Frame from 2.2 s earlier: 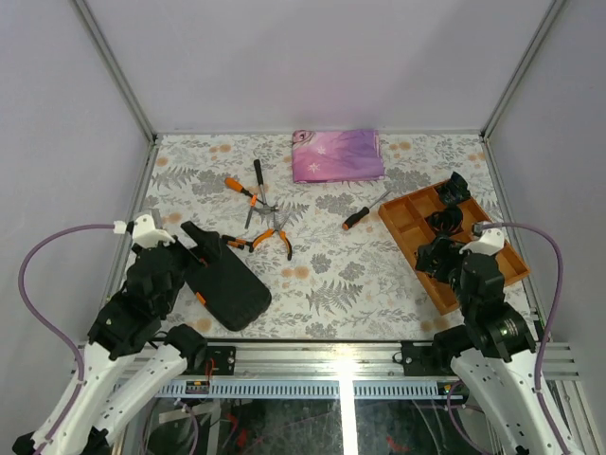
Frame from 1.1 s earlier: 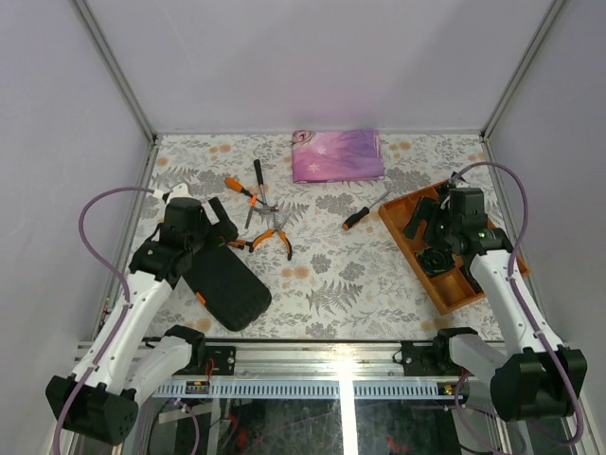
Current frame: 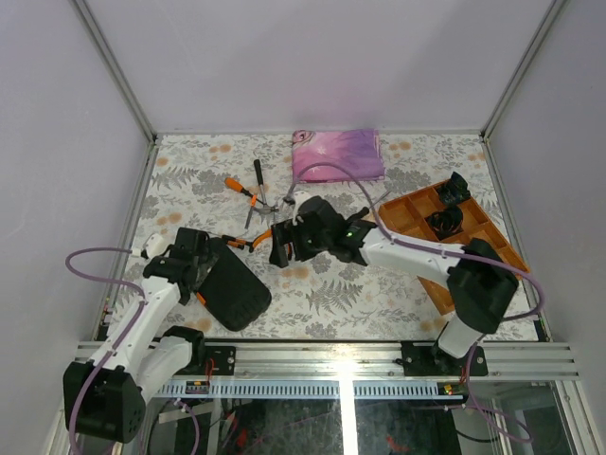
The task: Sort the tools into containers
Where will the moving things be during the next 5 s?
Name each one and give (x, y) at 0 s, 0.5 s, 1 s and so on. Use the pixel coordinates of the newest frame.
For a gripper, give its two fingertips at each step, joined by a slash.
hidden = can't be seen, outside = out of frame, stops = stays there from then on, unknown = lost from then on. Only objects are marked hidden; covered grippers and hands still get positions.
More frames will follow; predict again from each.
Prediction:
black tool case: (225, 283) (251, 282) (277, 280) (290, 282) (290, 282) (297, 281) (307, 281) stops
orange-handled pliers: (274, 237) (286, 231) (298, 224) (302, 222) stops
small precision screwdriver: (227, 238) (230, 233) (232, 228) stops
robot's left gripper: (186, 290)/(207, 262) (210, 276)/(231, 252) (245, 277)/(269, 259) (258, 268)/(285, 257) (256, 274)/(283, 264) (270, 286)/(292, 281) (280, 283)/(307, 279) (275, 283)/(301, 278) (273, 282)/(293, 272) (276, 278)/(291, 268) (279, 278)/(291, 270)
robot's right gripper: (271, 259)/(295, 249) (264, 270)/(288, 260) (290, 267)/(315, 258) (314, 264)/(339, 257) (306, 263)/(330, 259) (305, 275)/(320, 276) (320, 274)/(332, 276) (324, 272)/(333, 276) stops

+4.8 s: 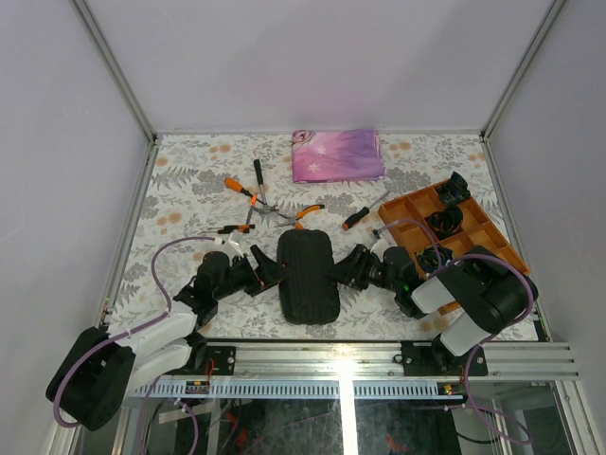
robot's left gripper: (279, 279)/(292, 269) (280, 277)/(290, 269) (273, 277)/(287, 270) (269, 278)/(278, 274) (267, 275)/(278, 270) (268, 274)/(285, 267) (268, 279)/(290, 270) (272, 285)/(293, 275) (272, 284)/(294, 274) (276, 287)/(296, 276) (280, 284)/(294, 275)
robot's right gripper: (325, 272)/(332, 276) (324, 271)/(331, 276) (324, 270)/(332, 274) (327, 269)/(335, 272) (328, 268)/(336, 270) (338, 264)/(345, 265) (337, 267)/(354, 268) (333, 269)/(352, 268) (324, 271)/(345, 269) (323, 273)/(343, 271) (321, 271)/(338, 269)

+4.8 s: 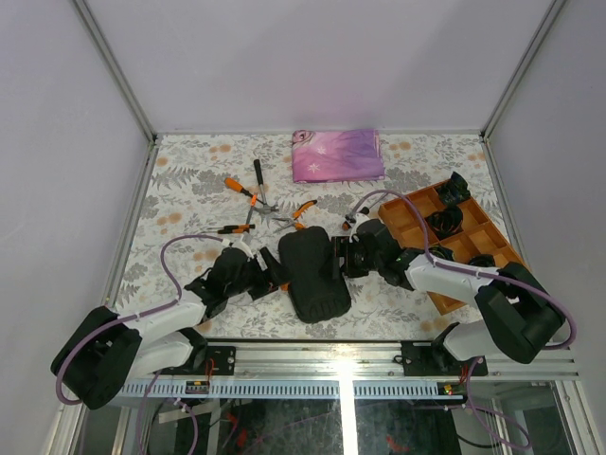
robot's left gripper: (279, 285)/(295, 276) (280, 282)/(291, 275) (272, 291)/(290, 277) (277, 289)/(292, 275) (282, 285)/(293, 275) (279, 282)/(289, 273) (279, 277)/(287, 271) (269, 285)/(277, 279) (263, 290)/(273, 283) (271, 285)/(278, 281) (279, 284)/(280, 283)
robot's right gripper: (321, 271)/(338, 269) (321, 271)/(338, 269) (321, 270)/(338, 269) (321, 271)/(338, 270) (321, 271)/(338, 270) (321, 269)/(338, 269) (321, 269)/(338, 269) (321, 270)/(339, 269) (322, 270)/(339, 269) (323, 270)/(340, 270) (329, 260)/(353, 257)

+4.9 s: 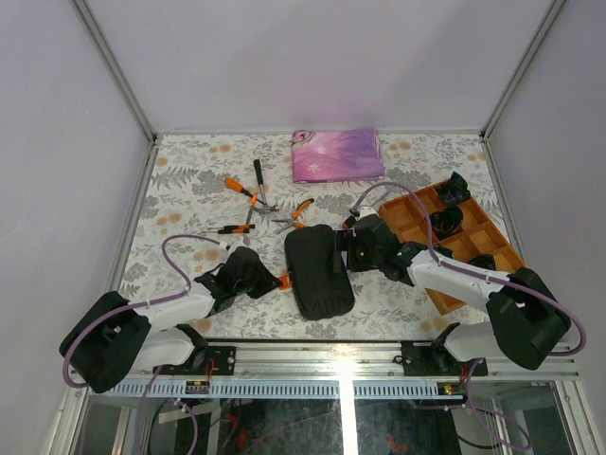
black tool case: (319, 272) (319, 272) (318, 273) (320, 271) (323, 268) (327, 264) (333, 260) (334, 262) (329, 264) stops
robot's left gripper: (279, 284)/(280, 283) (279, 284)/(280, 284) (279, 285)/(279, 285) (279, 285)/(280, 285) (279, 284)/(280, 283) (279, 284)/(280, 283) (278, 283)/(278, 283) (266, 283)/(267, 283) (254, 284)/(260, 280) (252, 275)/(261, 269) (250, 273)/(259, 267)
robot's right gripper: (327, 263)/(350, 261) (302, 267)/(332, 253) (296, 292)/(321, 273) (298, 292)/(323, 273) (309, 278)/(338, 261) (333, 260)/(361, 253) (369, 243)/(396, 249) (389, 248)/(421, 251) (357, 262)/(388, 256) (328, 272)/(355, 263) (316, 283)/(340, 275)

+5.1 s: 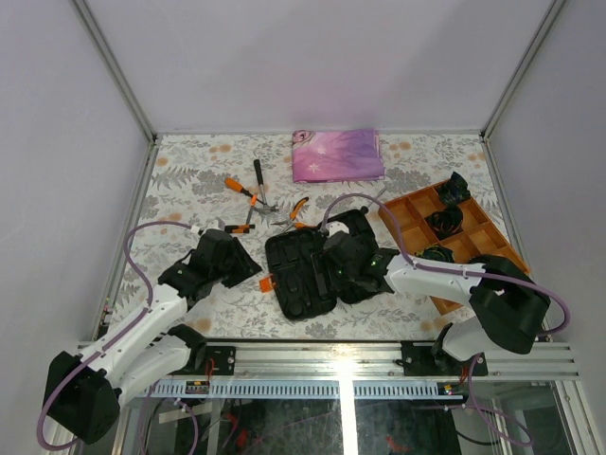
black tool case: (326, 264) (318, 267) (319, 267) (321, 267) (322, 269) (322, 279) (318, 286) stops
robot's left gripper: (250, 273)/(259, 267) (251, 272)/(262, 267) (252, 274)/(267, 268) (264, 277)/(275, 274) (268, 278)/(273, 277) (266, 287)/(271, 285) (260, 297)/(267, 294) (256, 287)/(269, 282) (251, 282)/(264, 276) (250, 274)/(265, 268) (250, 256)/(266, 252)
robot's right gripper: (315, 285)/(338, 277) (309, 302)/(330, 293) (330, 273)/(349, 268) (343, 269)/(357, 266) (349, 277)/(355, 275) (348, 290)/(354, 289) (357, 288)/(368, 286) (367, 256)/(382, 256) (362, 242)/(383, 244) (359, 224)/(379, 229) (370, 216)/(392, 222)

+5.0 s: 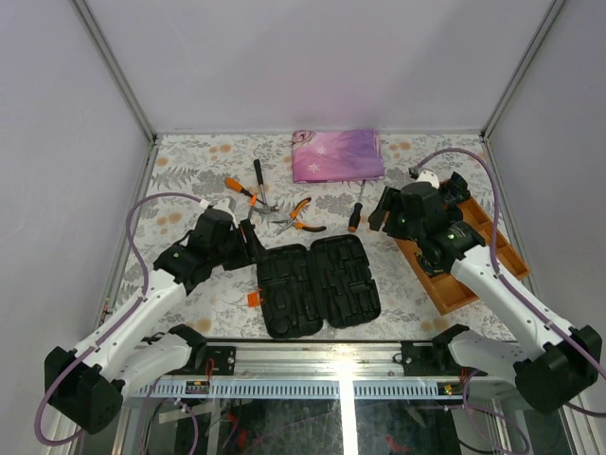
black-handled screwdriver: (357, 209) (357, 209) (357, 209) (357, 209) (357, 209) (368, 200) (379, 191) (382, 225) (335, 252) (324, 244) (330, 247)
robot's left gripper: (250, 257)/(266, 252) (248, 249)/(266, 245) (242, 244)/(260, 240) stops
robot's right gripper: (371, 218)/(392, 223) (363, 217)/(386, 222) (355, 209)/(375, 215) (349, 208)/(365, 212) (352, 214)/(365, 217) (355, 215)/(363, 217) (372, 199)/(381, 200) (368, 223)/(376, 224) (356, 253)/(356, 253) (349, 260)/(356, 261) (325, 249)/(339, 253)

